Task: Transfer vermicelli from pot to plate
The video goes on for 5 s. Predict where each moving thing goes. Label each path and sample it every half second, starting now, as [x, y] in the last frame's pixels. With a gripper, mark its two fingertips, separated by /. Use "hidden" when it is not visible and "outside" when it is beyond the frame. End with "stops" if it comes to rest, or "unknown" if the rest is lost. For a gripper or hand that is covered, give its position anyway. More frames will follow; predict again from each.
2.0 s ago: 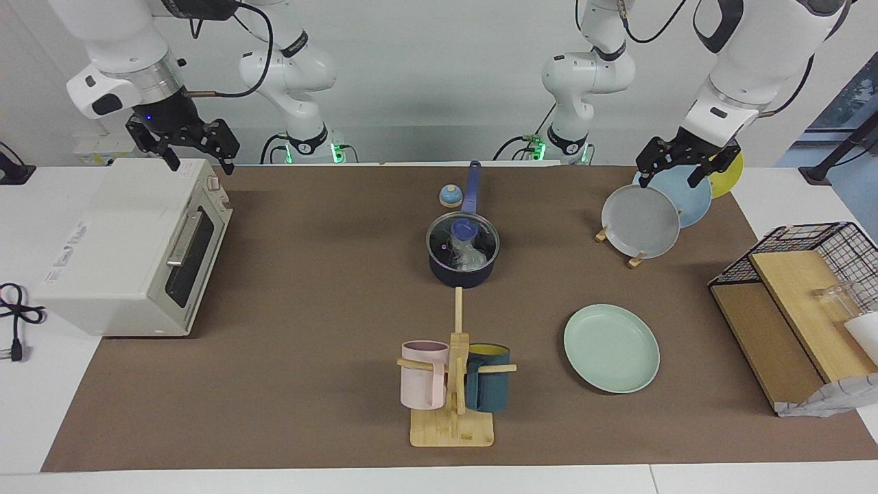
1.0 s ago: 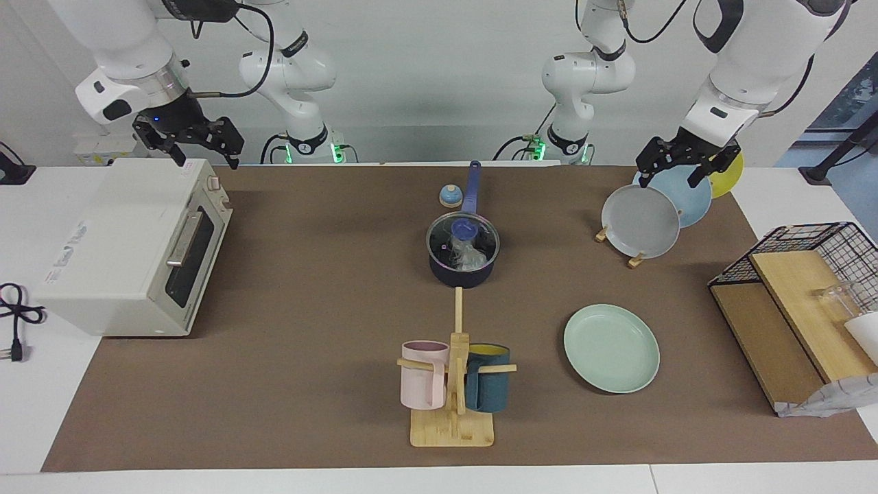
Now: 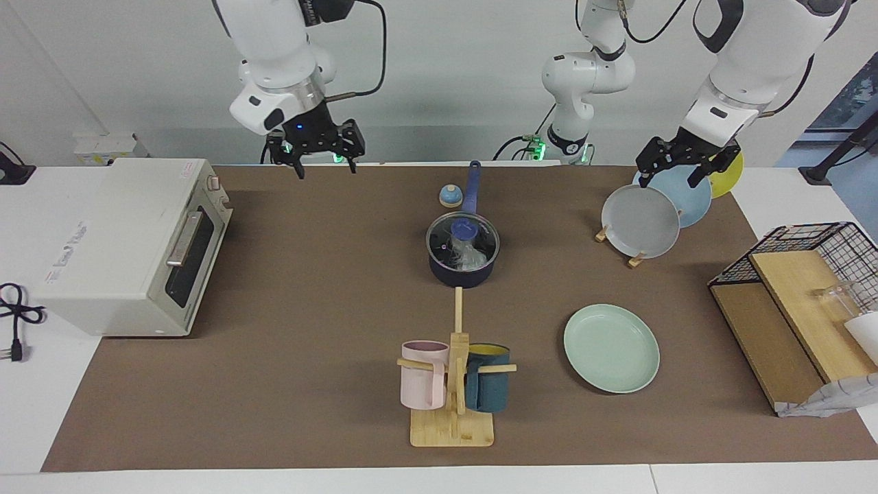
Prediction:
glass lid with blue knob: [462, 242] [462, 242] [462, 242] [462, 242] [462, 242] [462, 242] [464, 242] [462, 241] [454, 238] [386, 251] [301, 277]
robot's left gripper: [646, 184]/[692, 183] [646, 184]/[692, 183] [646, 184]/[692, 183] [646, 184]/[692, 183] [646, 184]/[692, 183] [646, 184]/[692, 183] [646, 184]/[692, 183] [646, 184]/[692, 183] [646, 184]/[692, 183] [622, 185]/[669, 186] [500, 206]/[541, 205]
robot's right gripper: [305, 176]/[352, 171] [401, 205]/[444, 202] [431, 209]/[473, 205] [449, 222]/[488, 220] [450, 230]/[488, 227] [448, 232]/[484, 230] [451, 233]/[479, 232] [452, 234]/[478, 232] [440, 228]/[467, 226] [370, 241]/[399, 235] [284, 272]/[313, 262]

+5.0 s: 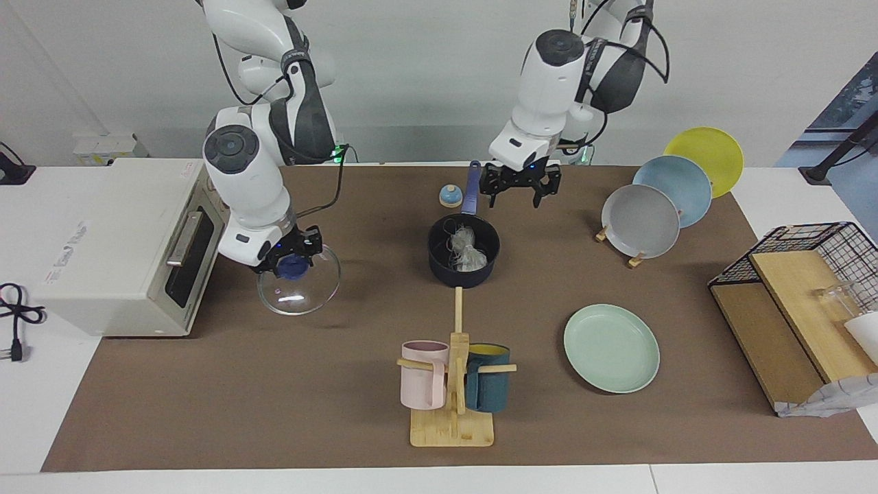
glass lid with blue knob: [298, 279] [293, 290] [288, 290] [282, 291] stops
white vermicelli bundle: [466, 251] [466, 251] [466, 252] [466, 253] [476, 249] [498, 237] [537, 235] [622, 274] [623, 336] [619, 349] [618, 354]
robot's left gripper: [496, 207]/[537, 206] [448, 230]/[485, 230] [436, 240]/[471, 238] [438, 244]/[471, 242] [452, 248]/[460, 248] [478, 230]/[481, 230] [541, 204]/[544, 204] [622, 251]/[626, 251] [625, 318]/[628, 318] [616, 335]/[619, 335] [614, 325]/[639, 326]
robot's right gripper: [282, 273]/[311, 263] [277, 285]/[304, 275] [264, 288]/[290, 278] [262, 289]/[288, 279] [263, 289]/[289, 279] [263, 289]/[289, 279] [257, 290]/[293, 276] [240, 274]/[281, 260] [202, 225]/[251, 215] [190, 188]/[241, 183] [202, 193]/[252, 190]

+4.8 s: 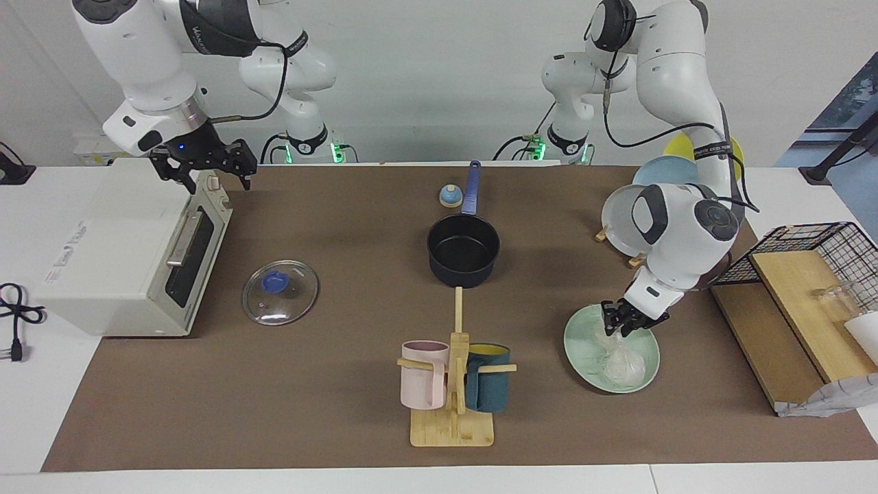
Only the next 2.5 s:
robot's left gripper: [612, 334]/[626, 335] [640, 279]/[682, 278] [657, 183]/[704, 181] [639, 174]/[683, 172] [644, 163]/[690, 161] [647, 172]/[692, 170]

